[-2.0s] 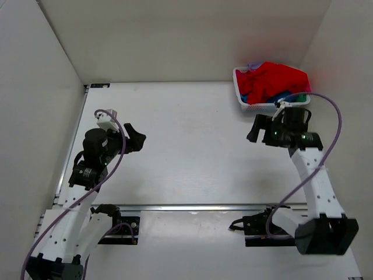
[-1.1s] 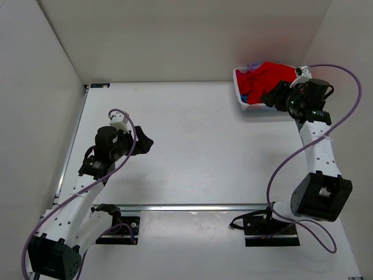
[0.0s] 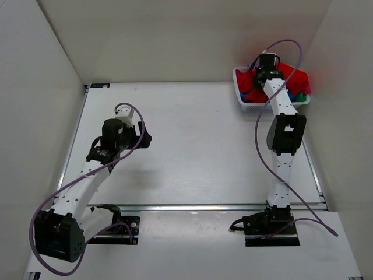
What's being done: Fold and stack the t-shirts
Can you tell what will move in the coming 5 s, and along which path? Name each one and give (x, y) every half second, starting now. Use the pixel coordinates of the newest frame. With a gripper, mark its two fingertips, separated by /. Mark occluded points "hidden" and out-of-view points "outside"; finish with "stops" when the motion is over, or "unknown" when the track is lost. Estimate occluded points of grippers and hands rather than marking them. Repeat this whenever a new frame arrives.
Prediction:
red t-shirt: (270, 80) (254, 90) (215, 117) (200, 144) (198, 146) (198, 146) (198, 146) (198, 146) (198, 146) (198, 144) (199, 124)
robot's left gripper: (134, 138)/(151, 138) (131, 135)/(149, 135) (114, 127)/(134, 127) (122, 139)/(141, 139) (144, 154)/(160, 156) (145, 154)/(161, 156) (146, 154)/(161, 156) (145, 154)/(161, 156) (144, 154)/(160, 156) (150, 161)/(165, 163) (157, 160)/(170, 160)
robot's right gripper: (259, 86)/(259, 86) (259, 52)/(261, 52) (245, 58)/(247, 57) (184, 117)/(191, 114) (213, 120)/(224, 117) (218, 165)/(225, 163) (226, 155)/(234, 155) (221, 151)/(231, 151) (225, 152)/(226, 152) (207, 111)/(207, 111) (204, 47)/(204, 47)

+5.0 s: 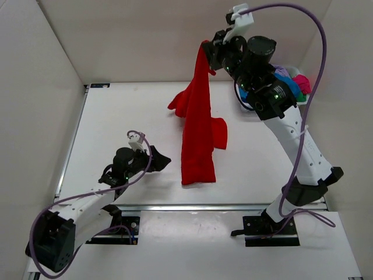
red t-shirt: (199, 123) (202, 115) (211, 109) (248, 118) (260, 121) (248, 111) (244, 120) (241, 122) (241, 122) (234, 126) (198, 95)
robot's left gripper: (158, 160)/(171, 160) (170, 161)/(181, 158) (176, 155)/(186, 151) (183, 139)/(192, 135) (209, 156)/(216, 153) (224, 156)/(227, 154) (174, 120)/(175, 119) (196, 162)/(206, 156) (209, 157)/(218, 149) (194, 153)/(194, 153) (121, 73)/(121, 73)
robot's right gripper: (204, 43)/(204, 43) (207, 25)/(207, 25) (223, 15)/(223, 15) (297, 4)/(297, 4) (293, 9)/(293, 9) (289, 12)/(289, 12) (285, 29)/(285, 29) (277, 30)/(277, 30) (276, 30)/(276, 30) (282, 33)/(282, 33) (306, 46)/(306, 46)

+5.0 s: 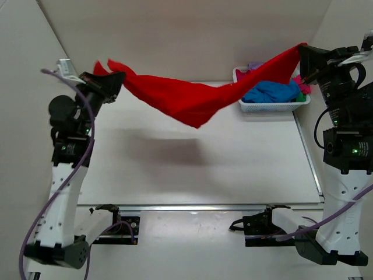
red t-shirt: (198, 95) (184, 127) (178, 151) (179, 151) (178, 152) (178, 152) (177, 152) (177, 152) (172, 150) stops
robot's left gripper: (124, 73)/(124, 73) (103, 86)/(103, 86) (116, 131)/(128, 127) (137, 143)/(148, 143) (146, 157)/(156, 157) (138, 153)/(149, 152) (145, 150)/(148, 149) (136, 129)/(136, 129) (125, 91)/(125, 91) (126, 92)/(126, 92) (116, 99)/(116, 99)
robot's right gripper: (304, 45)/(304, 45) (307, 64)/(307, 64) (265, 102)/(265, 102) (254, 119)/(254, 119) (250, 122)/(250, 122) (244, 128)/(244, 128) (242, 131)/(242, 131) (241, 135)/(245, 135) (219, 147)/(222, 146) (197, 179)/(201, 177) (209, 186)/(209, 186)

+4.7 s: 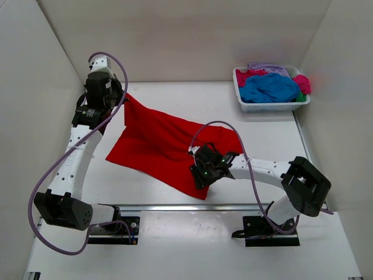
red t-shirt: (170, 149) (170, 149) (170, 149) (173, 152) (177, 155) (177, 155) (177, 155) (178, 153) (183, 141) (218, 121) (253, 130)
robot's left gripper: (123, 92)/(123, 92) (111, 104)/(111, 104) (114, 106)/(114, 106) (107, 109)/(107, 109) (109, 114)/(109, 114) (111, 118)/(111, 118) (107, 118)/(107, 118) (107, 118)/(107, 118) (108, 117)/(108, 117) (91, 74)/(91, 74) (138, 67)/(138, 66)
robot's right gripper: (197, 187)/(200, 185) (219, 176)/(219, 176) (199, 188)/(199, 188) (218, 169)/(219, 169) (219, 155)/(220, 155) (165, 194)/(167, 191) (147, 207)/(149, 201) (144, 201)/(144, 201) (182, 175)/(182, 175) (271, 73)/(271, 73) (270, 78)/(270, 78)

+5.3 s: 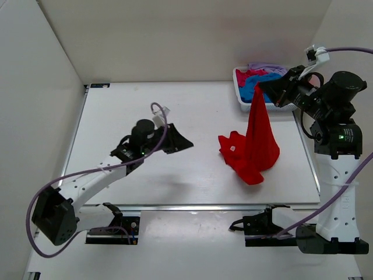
red t-shirt: (252, 146) (246, 152) (244, 153) (242, 152) (216, 158) (186, 163) (186, 163) (186, 163) (185, 160) (173, 143) (174, 149)
robot's left gripper: (189, 145)/(193, 144) (212, 163)/(223, 163) (221, 172)/(233, 173) (223, 182)/(232, 183) (172, 165)/(172, 165) (147, 162)/(158, 159) (155, 160)/(164, 158) (154, 160)/(163, 158) (156, 160)/(156, 160) (137, 129)/(137, 128) (141, 138)/(142, 138)
robot's right gripper: (260, 83)/(260, 83) (236, 96)/(236, 96) (229, 96)/(229, 96) (221, 98)/(221, 98) (229, 103)/(229, 103) (223, 122)/(223, 122) (221, 124)/(221, 124) (220, 123)/(220, 123) (220, 123)/(220, 123) (237, 121)/(237, 121) (240, 126)/(240, 126)

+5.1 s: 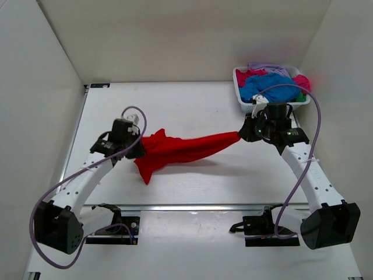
red t-shirt: (175, 152) (177, 159) (176, 158) (175, 158) (172, 136) (170, 109) (169, 113) (174, 138) (168, 77) (155, 61) (169, 92)
robot's left gripper: (145, 154)/(145, 153) (146, 173)/(155, 172) (148, 165)/(154, 164) (149, 162)/(149, 162) (124, 95)/(124, 95) (84, 28)/(84, 28) (45, 28)/(45, 28) (121, 65)/(121, 65) (76, 34)/(76, 34) outside (68, 0)/(68, 0)
robot's right gripper: (239, 133)/(239, 133) (232, 154)/(232, 154) (231, 154)/(231, 154) (230, 154)/(230, 154) (243, 118)/(243, 118) (270, 77)/(270, 77) (269, 68)/(269, 68) (224, 71)/(224, 71) (246, 39)/(246, 39) (258, 28)/(258, 28) (248, 31)/(248, 31)

